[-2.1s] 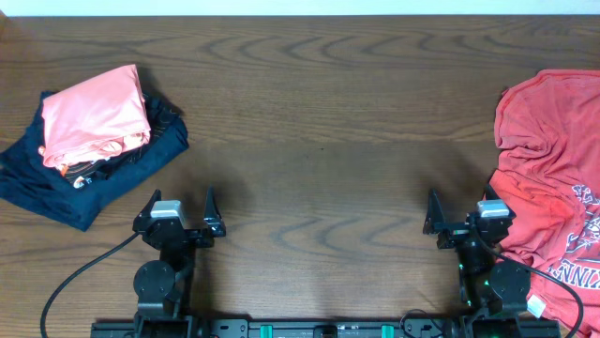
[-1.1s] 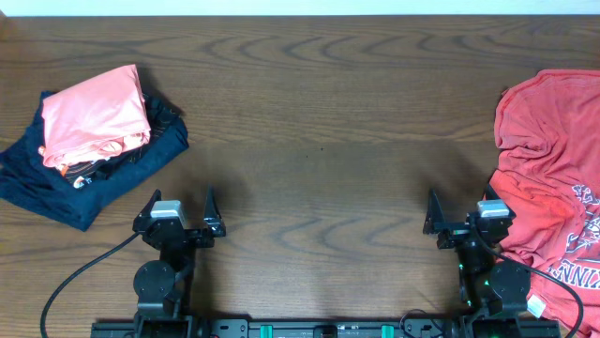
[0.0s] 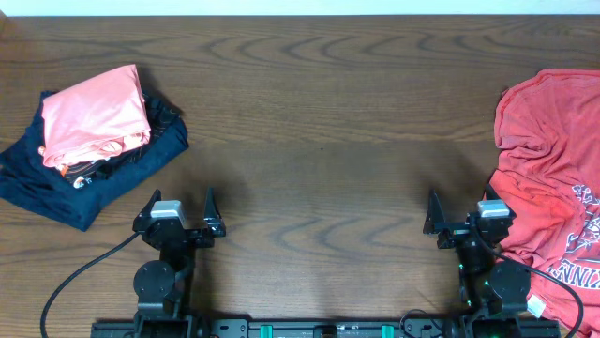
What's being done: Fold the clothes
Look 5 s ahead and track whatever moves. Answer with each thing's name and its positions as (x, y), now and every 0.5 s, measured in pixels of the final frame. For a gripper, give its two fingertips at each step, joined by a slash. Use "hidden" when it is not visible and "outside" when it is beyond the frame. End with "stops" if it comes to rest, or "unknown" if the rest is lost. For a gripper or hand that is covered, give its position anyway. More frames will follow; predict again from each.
red printed t-shirt: (561, 192) (561, 192) (561, 192) (561, 192) (561, 192) (513, 174) (472, 157) (469, 155) (468, 153) (458, 148) (371, 138)
robot's left gripper: (161, 193)/(210, 191) (165, 200)/(212, 197) (165, 191)/(214, 186) (171, 193)/(219, 188) (171, 192)/(218, 188) (169, 174)/(217, 171) (180, 163)/(226, 161) (248, 165)/(285, 164) (342, 196)/(371, 203) (329, 174)/(330, 174) (218, 143)/(249, 127)
robot's right gripper: (432, 190)/(484, 186) (436, 190)/(487, 189) (447, 182)/(498, 186) (483, 202)/(531, 221) (486, 203)/(510, 215) (421, 149)/(421, 149) (347, 123)/(384, 119) (463, 161)/(505, 183) (474, 170)/(515, 195) stops

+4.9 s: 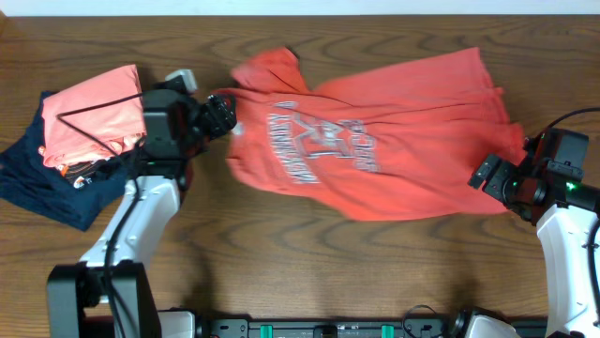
red printed t-shirt: (375, 139) (361, 137) (361, 137) (357, 141) (348, 148) (342, 153) stops
robot's left gripper: (211, 109)/(235, 98) (235, 209)/(269, 190) (263, 195)/(286, 186) (268, 190)/(269, 189) (247, 218)/(248, 218) (244, 228)/(245, 228) (238, 243)/(259, 235) (247, 249)/(268, 241) (248, 243)/(268, 234) (261, 238)/(262, 237) (225, 233)/(225, 233)
robot's right gripper: (475, 172)/(516, 197) (474, 175)/(516, 200) (472, 180)/(514, 206) (472, 181)/(514, 206) (463, 209)/(499, 232) (478, 231)/(478, 231) (499, 205)/(499, 205) (498, 207)/(498, 207) (498, 209)/(498, 209) (498, 209)/(498, 209) (505, 211)/(505, 211)

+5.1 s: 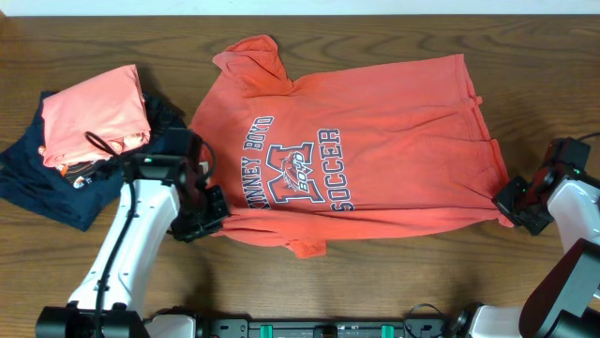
red printed t-shirt: (339, 153) (337, 156) (337, 156) (338, 157) (343, 158) (351, 158) (350, 152) (349, 151) (349, 150) (352, 160) (360, 186)
robot's left gripper: (219, 228)/(220, 227) (215, 248)/(245, 236) (234, 260)/(266, 251) (249, 247)/(251, 247) (238, 262)/(239, 262) (233, 235)/(234, 234) (229, 168)/(230, 168) (216, 189)/(241, 178) (208, 204)/(235, 193) (219, 220)/(220, 220) (195, 202)/(230, 188)
robot's right gripper: (506, 211)/(506, 211) (505, 211)/(505, 211) (505, 211)/(505, 211) (505, 212)/(505, 212) (529, 224)/(529, 224) (551, 203)/(551, 203) (518, 145)/(518, 145) (493, 142)/(518, 158) (498, 173)/(516, 185) (518, 208)/(518, 208) (539, 181)/(558, 201)

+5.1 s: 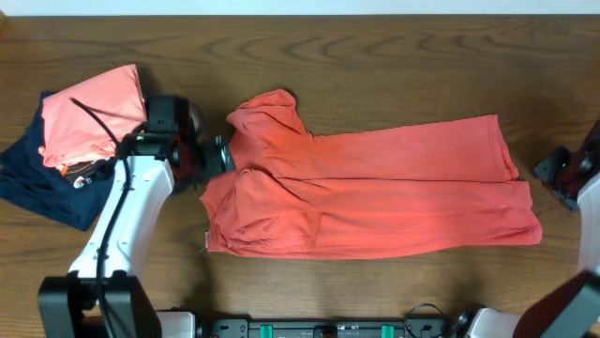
red printed t-shirt: (362, 191) (362, 191) (362, 191) (365, 193) (367, 195) (369, 208) (372, 219) (373, 220) (376, 219) (376, 219) (368, 219)
robot's left gripper: (192, 171)/(230, 156) (217, 126)/(250, 115) (257, 120)/(258, 120) (254, 136)/(255, 135) (254, 145)/(255, 144) (249, 165)/(250, 165) (235, 234)/(253, 224) (230, 227)/(257, 213) (227, 216)/(255, 204) stops
robot's right gripper: (542, 167)/(563, 187) (521, 162)/(544, 180) (500, 151)/(519, 161) (477, 119)/(502, 131) (485, 122)/(485, 122) (532, 144)/(532, 144) (543, 197)/(557, 206) (515, 194)/(545, 212) (503, 205)/(520, 214) (537, 196)/(537, 196) (463, 194)/(463, 194)

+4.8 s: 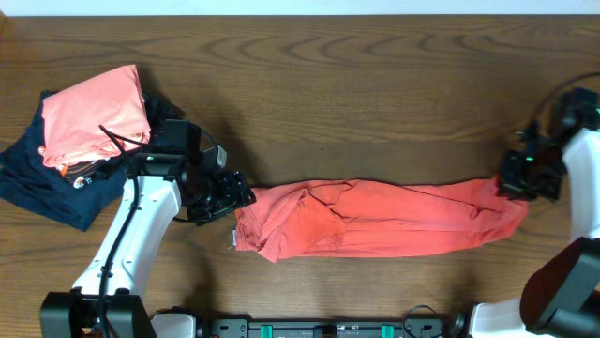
red printed t-shirt: (373, 219) (361, 219) (352, 220) (352, 220) (352, 220) (352, 220) (345, 223) (340, 220) (348, 218) (366, 217) (366, 217)
robot's left gripper: (227, 211)/(255, 199) (226, 214)/(255, 202) (223, 211)/(257, 197) (222, 213)/(259, 198) (222, 213)/(259, 198) (235, 224)/(271, 213) (248, 233)/(249, 233) (253, 199)/(253, 199) (369, 206)/(374, 206) (389, 216)/(405, 221) (293, 158)/(311, 156)
robot's right gripper: (497, 193)/(497, 194) (408, 200)/(421, 201) (400, 202)/(431, 204) (407, 193)/(434, 197) (359, 218)/(381, 219) (388, 180)/(416, 182) (422, 184)/(453, 189) (448, 184)/(480, 192) (448, 184)/(480, 192) (442, 186)/(474, 194) (391, 202)/(421, 206)

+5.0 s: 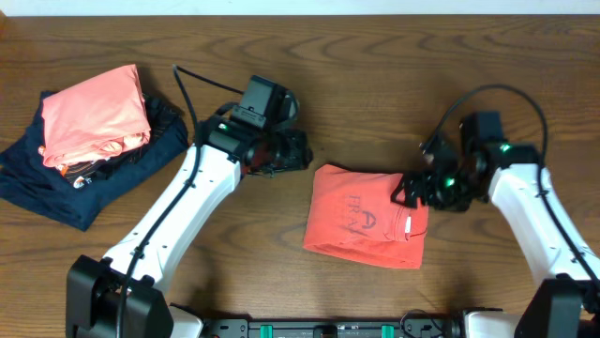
red printed t-shirt: (366, 217) (365, 217) (389, 232) (398, 228) (405, 225) (390, 219) (244, 156) (101, 97) (97, 110) (94, 115) (93, 115)
robot's left gripper: (293, 158)/(311, 156) (289, 158)/(308, 156) (288, 160)/(308, 158) (291, 178)/(331, 178) (343, 191)/(380, 198) (363, 205)/(364, 206) (206, 91)/(207, 91) (52, 117)/(54, 115) (28, 140)/(65, 102) (155, 169)/(202, 153) (149, 201)/(202, 191)
robot's right gripper: (391, 202)/(421, 206) (379, 226)/(379, 226) (422, 248)/(423, 248) (426, 237)/(441, 245) (436, 225)/(455, 234) (441, 226)/(461, 235) (462, 192)/(484, 202) (460, 192)/(481, 201) (453, 180)/(482, 191) (422, 158)/(466, 164) (461, 174)/(515, 182)

